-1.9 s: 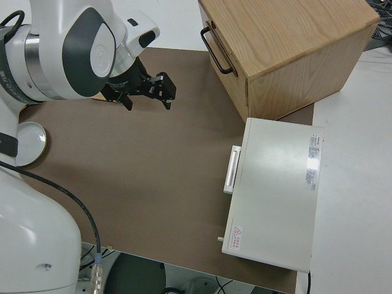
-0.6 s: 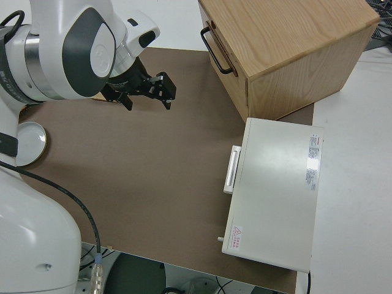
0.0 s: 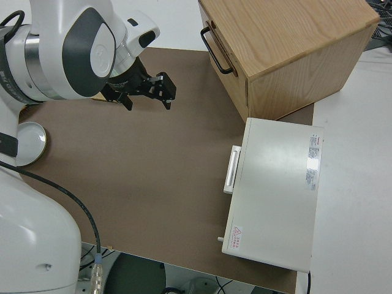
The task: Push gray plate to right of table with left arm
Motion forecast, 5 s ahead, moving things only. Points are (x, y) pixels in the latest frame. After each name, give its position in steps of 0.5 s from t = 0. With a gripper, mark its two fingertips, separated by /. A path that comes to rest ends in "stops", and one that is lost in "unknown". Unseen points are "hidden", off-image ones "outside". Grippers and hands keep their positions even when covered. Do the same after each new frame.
gray plate: (24, 144) (24, 144) (24, 144) (24, 144) (24, 144) (23, 147) (22, 149) (23, 152) (33, 153) (49, 153) (65, 153)
left gripper: outside outside outside outside outside outside outside (5, 153)/(5, 151) (14, 155)/(15, 153) (29, 155)/(30, 153) (45, 155)/(46, 153)

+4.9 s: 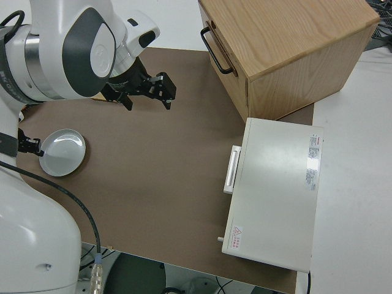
gray plate: (62, 153) (81, 153) (96, 158) (111, 163) (119, 166) (124, 166) stops
left gripper: (42, 155)/(43, 153) (61, 156)/(62, 154) (76, 162)/(77, 159) (89, 167)/(90, 165) (97, 171)/(99, 169) (107, 171)/(108, 169) (88, 160)/(89, 158) (62, 147)/(64, 144) outside outside outside

